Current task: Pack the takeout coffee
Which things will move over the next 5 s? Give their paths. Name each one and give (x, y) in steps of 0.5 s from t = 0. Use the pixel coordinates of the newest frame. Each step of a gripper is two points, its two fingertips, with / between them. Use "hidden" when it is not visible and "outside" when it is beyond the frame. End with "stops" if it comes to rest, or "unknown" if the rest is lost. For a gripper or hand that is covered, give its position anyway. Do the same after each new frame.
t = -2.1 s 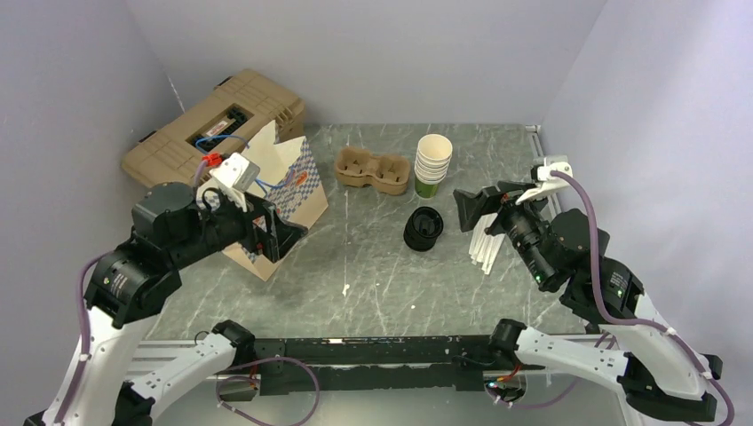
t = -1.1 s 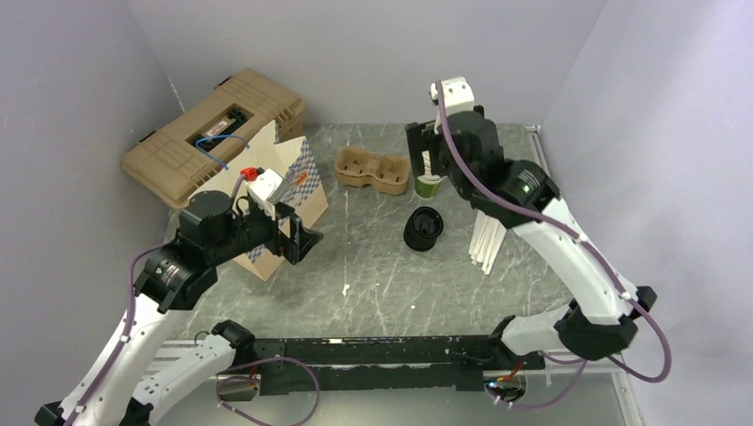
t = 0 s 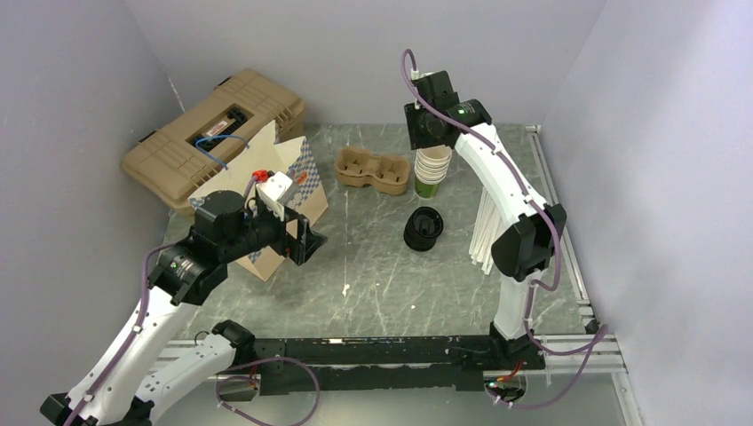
white paper cup: (433, 154) (433, 154) (433, 154) (437, 155) (439, 154) (440, 144) (432, 140) (411, 166) hidden (367, 268) hidden
robot's left gripper: (299, 215)/(325, 237) (299, 215)/(326, 237) (299, 215)/(326, 237) (299, 215)/(326, 237) (300, 215)/(327, 237) (300, 215)/(327, 237) (299, 215)/(326, 236) (276, 206)/(309, 223) (262, 203)/(299, 217) (239, 201)/(279, 211) (238, 202)/(279, 211)
robot's right gripper: (414, 145)/(426, 142) (415, 151)/(424, 150) (417, 152)/(425, 151) (423, 154)/(424, 154) (427, 152)/(428, 152) (432, 134)/(432, 133) (425, 124)/(425, 124) (402, 172)/(403, 172) (375, 242)/(375, 242) (351, 271)/(352, 271) (347, 282)/(348, 281)

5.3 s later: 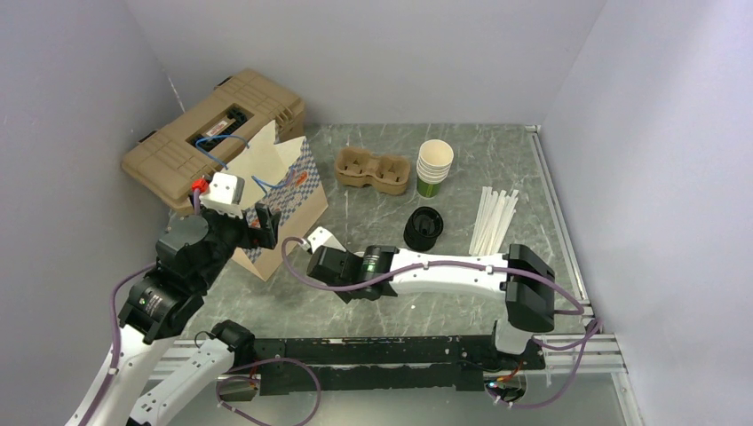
black cup lid: (425, 224) (425, 224) hidden hidden (425, 224) (425, 224) (425, 224) (425, 219) (425, 211) (425, 203) (412, 205)
robot's left gripper: (238, 202)/(279, 211) (239, 202)/(279, 211) (240, 202)/(280, 211) (240, 202)/(280, 211) (241, 202)/(280, 212) (241, 202)/(281, 212) (241, 202)/(281, 212) (241, 202)/(281, 212) (241, 202)/(281, 212) (248, 197)/(287, 208) (299, 203)/(325, 216)
robot's right gripper: (344, 287)/(353, 277) (354, 257)/(371, 244) (403, 218)/(422, 211) (407, 214)/(423, 212) (409, 214)/(422, 215) (408, 215)/(419, 216) (411, 216)/(417, 216) (413, 216)/(415, 216) (418, 207)/(420, 208) (412, 200)/(414, 200) (402, 208)/(403, 207)

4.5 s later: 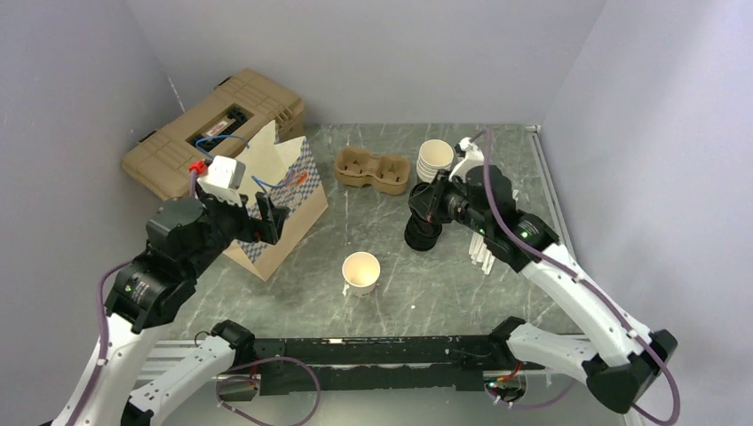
black cup lid: (425, 202) (411, 205) (397, 207) (369, 220) (356, 219) (352, 217) (351, 217) (351, 216) (355, 219) (350, 230) (351, 244)
robot's left gripper: (249, 197)/(287, 208) (301, 204)/(327, 217) (333, 205)/(343, 215) (352, 205)/(349, 209) (351, 210)/(344, 215) (351, 213)/(344, 218) (351, 213)/(344, 218) (351, 212)/(346, 216) (352, 215)/(349, 218) (339, 221)/(350, 223) (341, 255)/(365, 262)
robot's right gripper: (411, 200)/(413, 200) (402, 208)/(403, 208) (398, 212)/(399, 211) (373, 231)/(372, 229) (362, 228)/(361, 226) (355, 228)/(354, 226) (352, 227)/(352, 225) (353, 227)/(353, 224) (367, 235)/(370, 214) (411, 235)/(423, 218) (414, 251)/(433, 241)

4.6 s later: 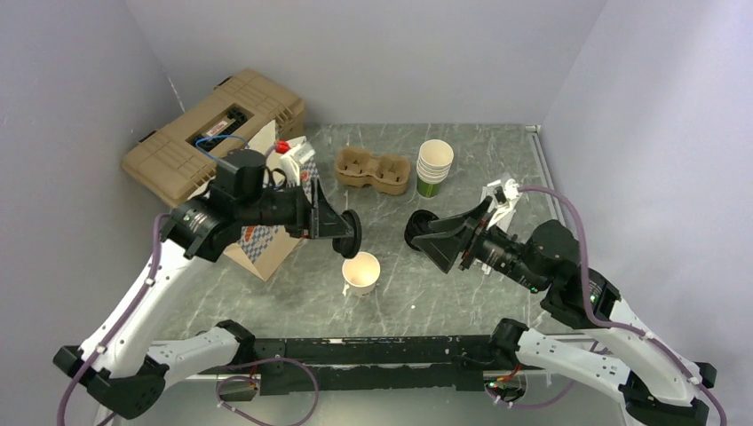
black cup lid: (348, 233) (353, 248) (357, 263) (358, 267) stops
robot's left gripper: (337, 230)/(352, 232) (340, 258)/(366, 266) (344, 256)/(370, 267) (346, 258)/(371, 270) (349, 257)/(373, 269) (349, 259)/(374, 272) (350, 260)/(374, 272) (350, 260)/(374, 272) (351, 259)/(375, 272) (347, 256)/(379, 273) (342, 241)/(377, 258)
robot's right gripper: (413, 237)/(428, 222) (415, 255)/(435, 246) (421, 267)/(441, 259) (422, 269)/(442, 262) (422, 270)/(442, 263) (422, 270)/(442, 263) (422, 272)/(441, 265) stops

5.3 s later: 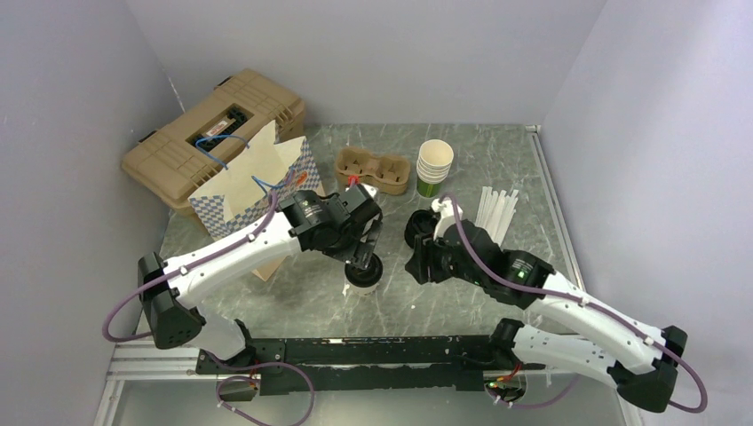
robot's left gripper: (329, 248)/(361, 261) (322, 250)/(349, 256) (335, 249)/(354, 253) (336, 257)/(352, 261) (339, 258)/(353, 262) (343, 261)/(352, 263) (349, 261)/(353, 262) (349, 263)/(353, 264) (350, 263)/(353, 264) (353, 263)/(355, 263) (360, 268)/(361, 268)
robot's right gripper: (407, 266)/(422, 260) (386, 256)/(398, 251) (378, 259)/(388, 255) (374, 261)/(381, 258) (374, 261)/(379, 259) (375, 260)/(375, 260) (375, 262)/(375, 262) (377, 265)/(377, 265) (377, 264)/(377, 264) (376, 264)/(378, 263) (371, 262)/(380, 259)

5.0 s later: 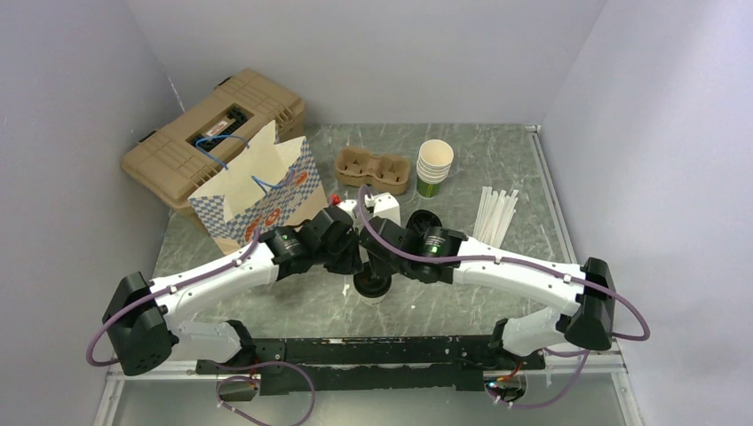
robot's left gripper: (359, 268)/(361, 269) (348, 280)/(348, 280) (344, 286)/(344, 286) (352, 275)/(352, 275) (352, 275)/(353, 275) (356, 263)/(368, 265) (363, 252)/(379, 256) (366, 252)/(380, 256) (370, 256)/(379, 259) (370, 260)/(376, 262) (368, 262)/(374, 263)
robot's right gripper: (372, 261)/(381, 258) (391, 275)/(401, 272) (383, 277)/(394, 274) (380, 277)/(391, 275) (388, 275)/(400, 273) (408, 287)/(418, 286) (402, 288)/(412, 288) (392, 281)/(401, 281) (392, 283)/(399, 283) stops

